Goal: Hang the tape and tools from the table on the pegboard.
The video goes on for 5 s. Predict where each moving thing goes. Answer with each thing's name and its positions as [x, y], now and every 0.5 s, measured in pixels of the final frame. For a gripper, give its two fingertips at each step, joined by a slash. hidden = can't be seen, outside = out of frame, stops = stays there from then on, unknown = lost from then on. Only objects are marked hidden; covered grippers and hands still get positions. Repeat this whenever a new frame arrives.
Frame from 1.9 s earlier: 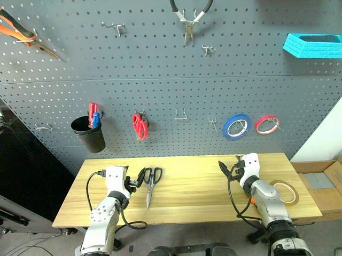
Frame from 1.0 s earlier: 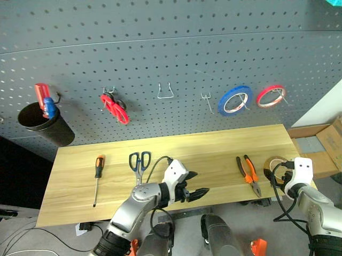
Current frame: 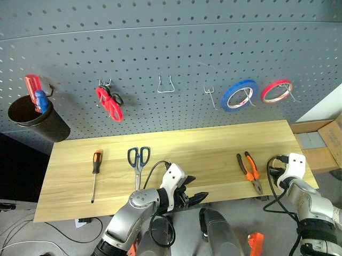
yellow tape roll: [279, 168] [243, 155] [224, 127] [214, 103] [208, 102] [202, 100] stops
orange and black pliers: [250, 172] [247, 169] [244, 166] hidden hidden hidden hidden hidden [242, 165] [242, 166] [235, 158]
blue-handled scissors: [138, 166] [135, 167] stops
black and orange screwdriver: [96, 173] [92, 176] [89, 177] [88, 178] [89, 177] stops
left gripper: [196, 178]/[209, 193] [189, 152]/[202, 166] [184, 139]/[198, 151] [179, 131]/[194, 144] [176, 131]/[192, 144] [173, 131]/[189, 143] [174, 139]/[188, 152] [175, 153]/[188, 168] [176, 166]/[187, 183] [174, 168]/[185, 185] [170, 164]/[182, 180]
right gripper: [269, 169]/[277, 169] [232, 165]/[238, 161] [209, 142]/[216, 137] [196, 121]/[203, 114] [195, 124]/[205, 116] [195, 127]/[207, 118] [203, 139]/[220, 128] [218, 152]/[235, 145] [233, 166]/[250, 162] [237, 168]/[250, 165] [231, 161]/[241, 157]

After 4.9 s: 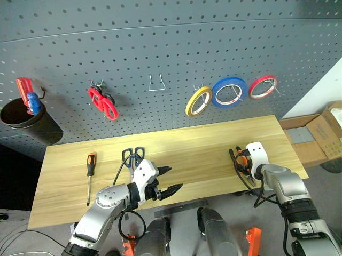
yellow tape roll: [199, 101] [203, 101] [204, 102] [205, 103] [206, 103] [207, 102] [206, 103] hidden [206, 104] stops
orange and black pliers: [243, 166] [206, 124] [181, 67] [159, 39] [151, 40] [153, 47] [153, 67] [167, 72] [173, 74] stops
black and orange screwdriver: [90, 175] [92, 174] [93, 173] hidden hidden hidden hidden hidden [97, 171] stops
left gripper: [172, 168]/[183, 185] [161, 149]/[175, 162] [147, 121]/[166, 133] [125, 105]/[149, 115] [116, 105]/[141, 113] [117, 107]/[142, 115] [115, 110]/[140, 118] [115, 115]/[138, 122] [111, 138]/[133, 141] [115, 165]/[135, 165] [127, 172]/[144, 171]
right gripper: [238, 167]/[248, 165] [201, 136]/[212, 124] [173, 81]/[191, 65] [146, 50]/[171, 33] [138, 48]/[163, 32] [143, 56]/[165, 42] [147, 80]/[164, 62] [157, 88]/[179, 72] [165, 135]/[183, 118] [171, 168]/[183, 149] [173, 171]/[184, 152]

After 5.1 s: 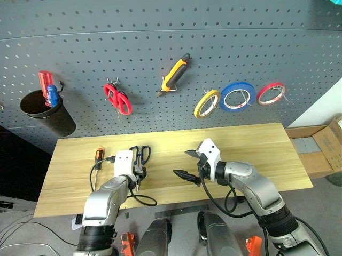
yellow tape roll: [207, 104] [205, 104] [209, 105] [211, 105] [214, 105] [216, 105] [215, 105] [212, 104] stops
orange and black pliers: [174, 74] [172, 75] [176, 75] [178, 75] [181, 75] [184, 74] [182, 74] [179, 75] stops
blue-handled scissors: [139, 165] [138, 165] [137, 161] [137, 147] [133, 133] [129, 119] [126, 110] [122, 104] stops
left gripper: [130, 172]/[145, 170] [136, 171]/[143, 170] [133, 169]/[139, 169] [134, 154]/[140, 155] [131, 141]/[136, 142] [128, 129]/[133, 130] [125, 119]/[130, 121] [117, 120]/[125, 120] [101, 138]/[116, 138] [85, 156]/[106, 155] [93, 162]/[106, 161]
right gripper: [173, 171]/[184, 152] [171, 173]/[182, 153] [172, 168]/[182, 148] [170, 162]/[180, 141] [165, 152]/[173, 127] [160, 141]/[166, 113] [159, 140]/[167, 111] [159, 143]/[167, 115] [157, 152]/[165, 126] [155, 162]/[164, 136] [154, 164]/[163, 138]

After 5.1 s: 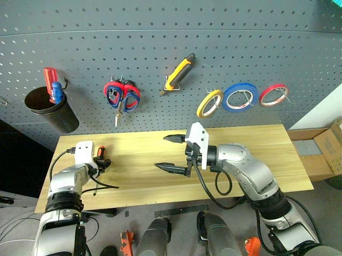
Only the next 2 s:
orange and black pliers: [178, 74] [178, 75] [183, 78] stops
blue-handled scissors: [121, 104] [123, 105] [129, 105] [127, 106] [126, 107]
black and orange screwdriver: [99, 167] [97, 160] [60, 102] [16, 52] [41, 70]
left gripper: [94, 163]/[107, 162] [94, 155]/[100, 155] [56, 96]/[64, 96] [7, 32]/[16, 37] [34, 71]/[45, 68]
right gripper: [154, 164]/[163, 138] [154, 163]/[162, 136] [147, 159]/[152, 128] [137, 136]/[145, 103] [136, 127]/[147, 95]

